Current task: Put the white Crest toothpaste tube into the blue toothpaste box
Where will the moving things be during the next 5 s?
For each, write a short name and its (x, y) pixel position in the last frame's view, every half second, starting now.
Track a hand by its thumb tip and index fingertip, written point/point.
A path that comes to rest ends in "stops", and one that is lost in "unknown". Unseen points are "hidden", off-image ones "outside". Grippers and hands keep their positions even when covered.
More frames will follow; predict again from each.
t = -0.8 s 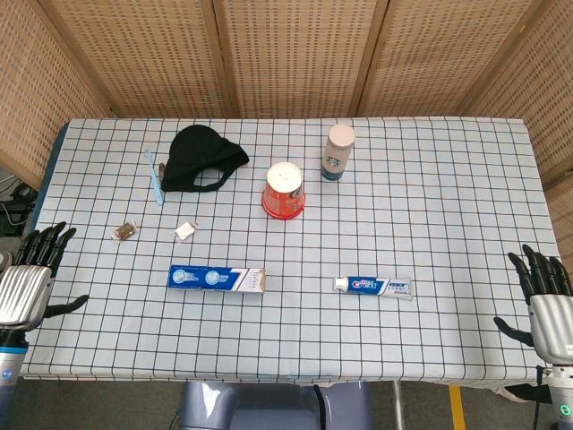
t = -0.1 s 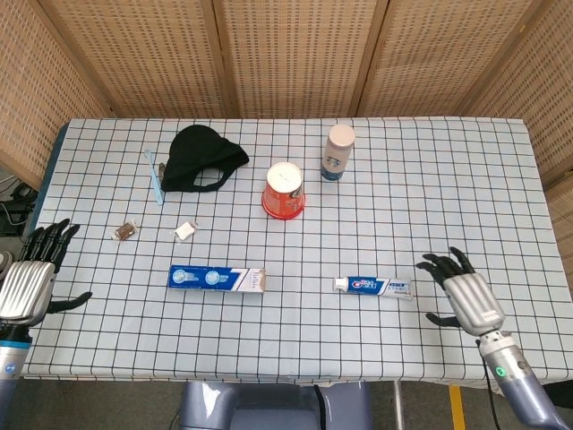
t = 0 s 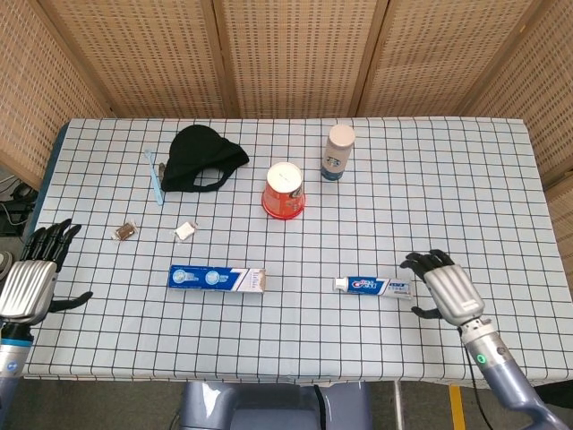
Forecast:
white Crest toothpaste tube: (373, 287) (373, 287) (373, 287) (372, 286) (375, 279) (391, 277) (406, 284) (412, 282) (415, 280) (423, 270) (418, 256)
blue toothpaste box: (217, 279) (217, 279) (217, 279) (217, 279) (217, 279) (217, 279) (217, 279) (217, 279) (215, 278) (220, 273) (239, 268)
left robot hand: (92, 293)/(81, 226) (95, 292)/(86, 226) (96, 293)/(87, 227) (96, 292)/(87, 226) (100, 292)/(93, 226) (143, 292)/(154, 230) (207, 297)/(231, 247) (212, 294)/(228, 257) (214, 292)/(224, 263) (218, 286)/(225, 258) (237, 282)/(241, 253)
right robot hand: (413, 309)/(400, 266) (380, 297)/(372, 262) (381, 301)/(372, 271) (380, 297)/(376, 274) (382, 290)/(381, 271) (399, 288)/(400, 270) (416, 297)/(416, 277) (421, 295)/(422, 275) (425, 294)/(426, 274) (435, 284)/(435, 263) (437, 269)/(434, 248)

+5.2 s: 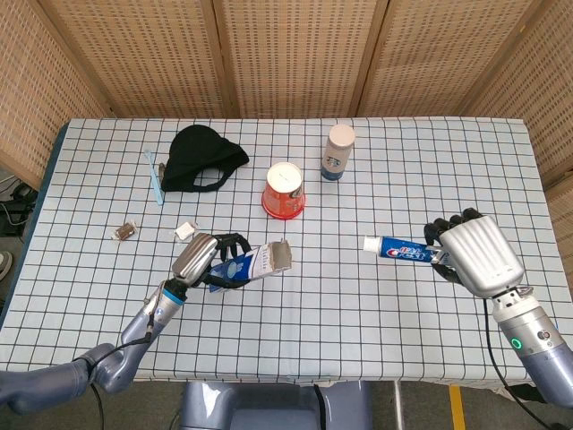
white Crest toothpaste tube: (412, 252) (385, 255) (364, 260) (353, 264) (338, 270) hidden hidden hidden hidden hidden hidden
blue toothpaste box: (249, 266) (269, 265) (279, 266) (285, 272) (293, 276) (297, 278) (294, 272) (260, 268) (242, 273) (241, 279) (244, 280)
left robot hand: (247, 281)/(249, 251) (268, 280)/(269, 250) (279, 282)/(281, 251) (285, 288)/(288, 257) (294, 292)/(298, 261) (297, 292)/(300, 261) (294, 287)/(295, 256) (260, 281)/(264, 252) (243, 286)/(249, 259) (240, 292)/(256, 247) (211, 283)/(223, 223)
right robot hand: (433, 264)/(429, 243) (410, 267)/(396, 241) (390, 270)/(370, 242) (378, 274)/(359, 249) (361, 281)/(342, 261) (348, 282)/(322, 262) (358, 265)/(311, 219) (440, 236)/(407, 177) (471, 267)/(449, 209) (477, 291)/(457, 235) (481, 302)/(468, 243)

